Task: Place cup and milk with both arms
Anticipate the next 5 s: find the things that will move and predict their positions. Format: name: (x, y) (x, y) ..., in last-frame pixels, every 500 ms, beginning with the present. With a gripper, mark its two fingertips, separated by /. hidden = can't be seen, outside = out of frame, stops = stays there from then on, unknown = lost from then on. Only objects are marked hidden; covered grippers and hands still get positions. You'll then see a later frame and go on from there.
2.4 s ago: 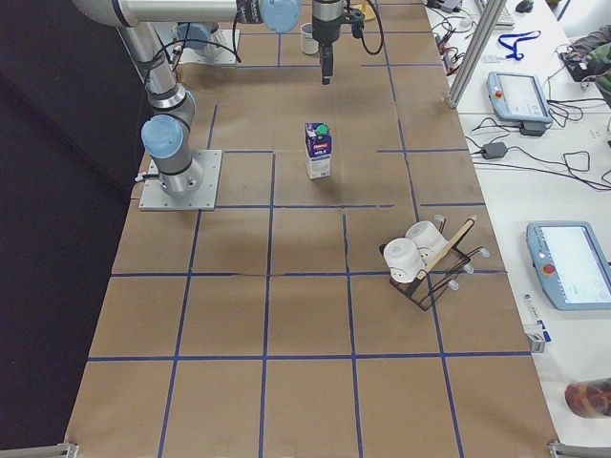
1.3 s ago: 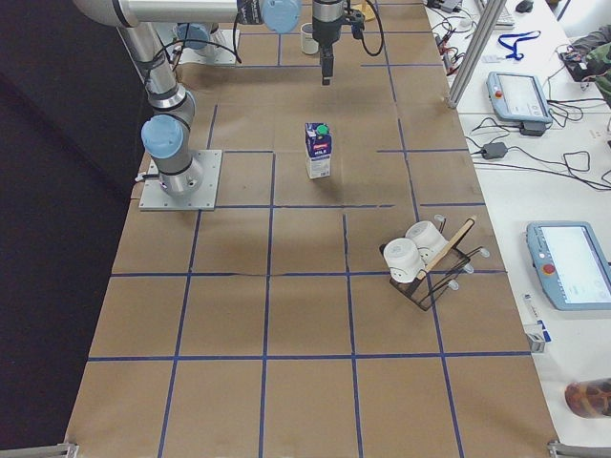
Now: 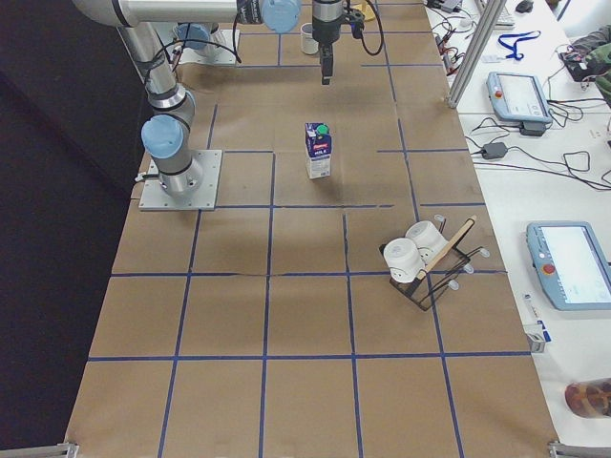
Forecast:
white mug: (311, 39) (311, 39) (311, 39) (311, 39) (311, 39) (311, 39) (311, 39) (315, 39) (330, 40) (344, 40) (355, 53)
right gripper: outside outside outside (313, 30)/(313, 21) (313, 30)/(313, 23) (312, 31)/(312, 26) (312, 31)/(312, 27) (316, 31)/(316, 28) (330, 31)/(330, 28) (345, 31)/(345, 29) (355, 44)/(355, 41)

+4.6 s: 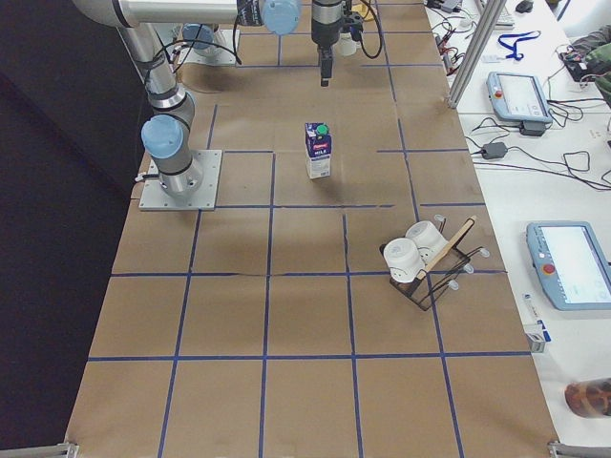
white mug: (347, 40) (357, 56) (367, 72) (375, 84) stops
left gripper: (325, 86)/(325, 75) (325, 86)/(325, 75) (325, 86)/(325, 75) (325, 87)/(325, 77) (326, 93)/(326, 82) (328, 99)/(328, 88) (328, 114)/(327, 102) (327, 130)/(325, 117) (325, 137)/(322, 125) (325, 141)/(321, 130) (327, 141)/(323, 131)
right gripper: (347, 32)/(347, 29) (357, 47)/(357, 44) (367, 63)/(367, 59) (375, 75)/(375, 72) outside outside outside outside outside outside outside

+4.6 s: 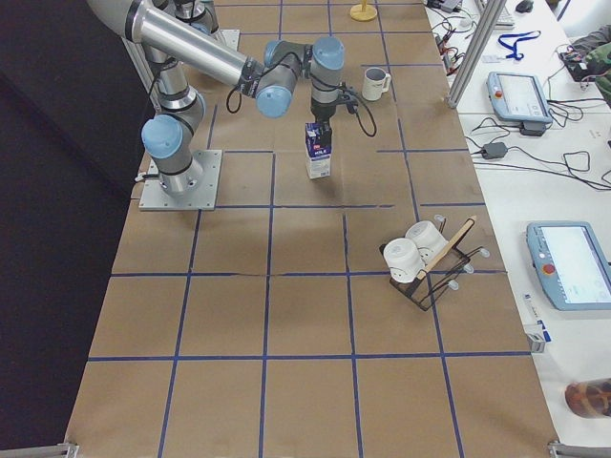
blue and white milk carton: (319, 150) (321, 148) (324, 145) (337, 127) (350, 108) (363, 95) (377, 86) (381, 84) (378, 88) stops
left gripper: (325, 142)/(321, 132) (327, 140)/(323, 130) (330, 137)/(326, 128) (342, 118)/(340, 109) (355, 99)/(354, 90) (368, 85)/(368, 77) (383, 77)/(382, 68) (389, 74)/(387, 65) (389, 75)/(386, 65) (387, 72)/(382, 61) (376, 67)/(370, 56)

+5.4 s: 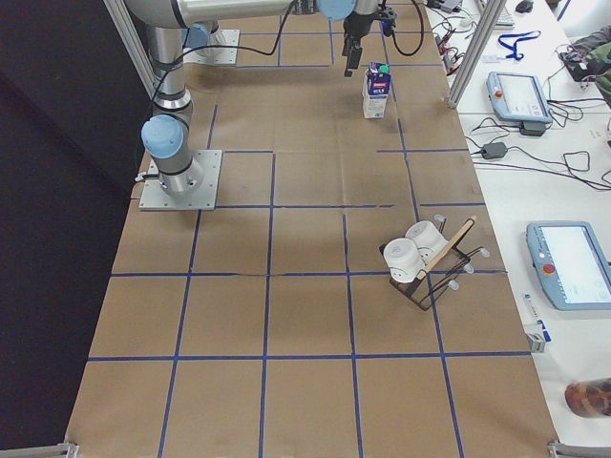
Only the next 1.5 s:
left gripper: (348, 76)/(345, 66) (341, 80)/(338, 70) (333, 84)/(332, 73) (325, 88)/(325, 77)

